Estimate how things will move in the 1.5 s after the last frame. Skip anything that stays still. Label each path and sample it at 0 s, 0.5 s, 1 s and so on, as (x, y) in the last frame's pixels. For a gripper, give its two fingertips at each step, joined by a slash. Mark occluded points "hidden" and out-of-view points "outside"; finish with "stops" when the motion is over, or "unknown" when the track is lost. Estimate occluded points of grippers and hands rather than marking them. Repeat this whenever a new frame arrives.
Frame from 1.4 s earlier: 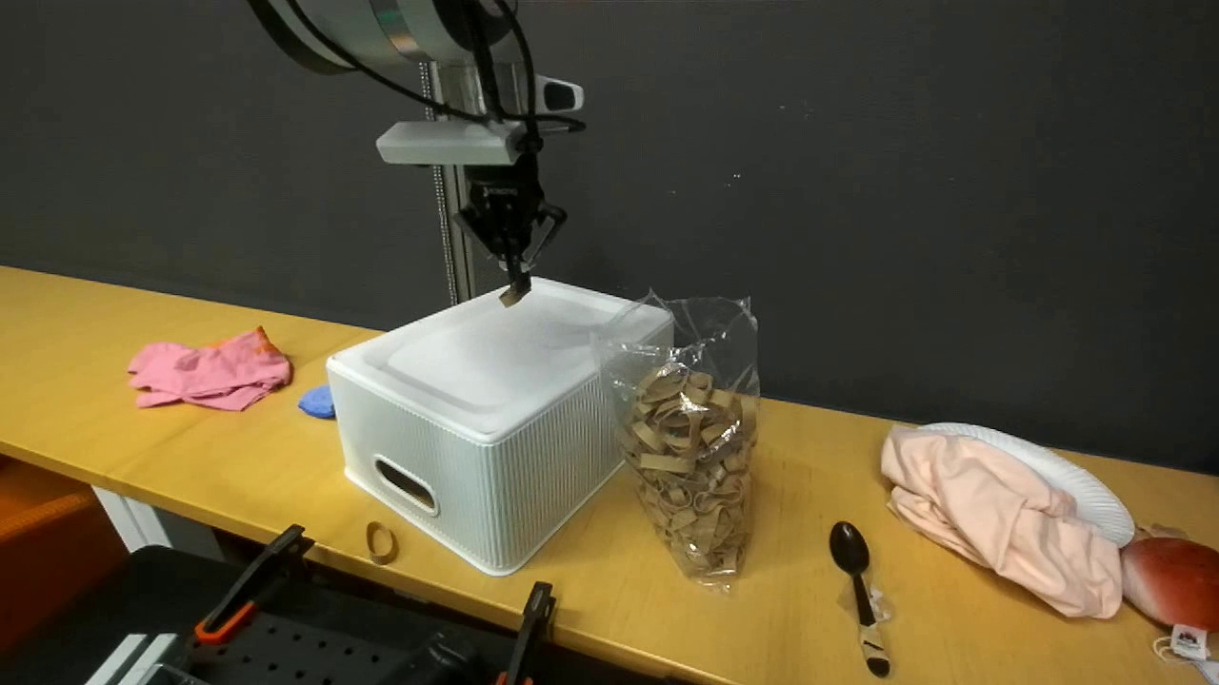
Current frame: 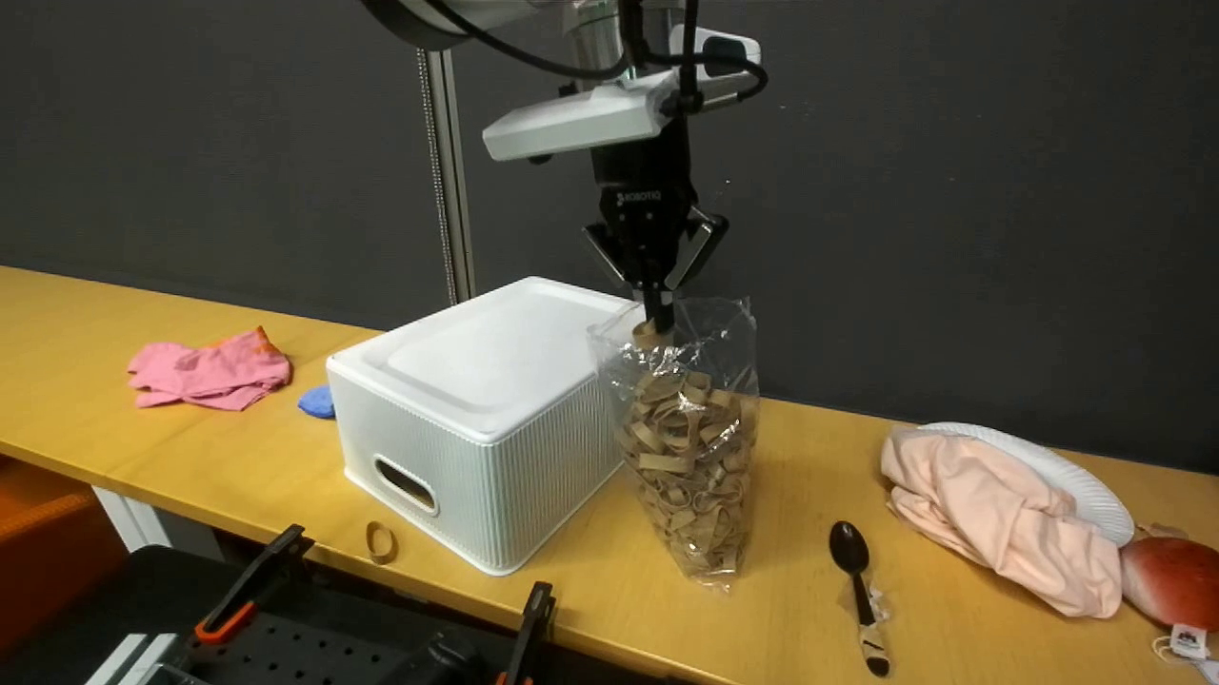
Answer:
gripper: (667, 328)/(665, 328) (674, 331)/(672, 331) (684, 319)/(672, 318) (700, 306)/(641, 300)

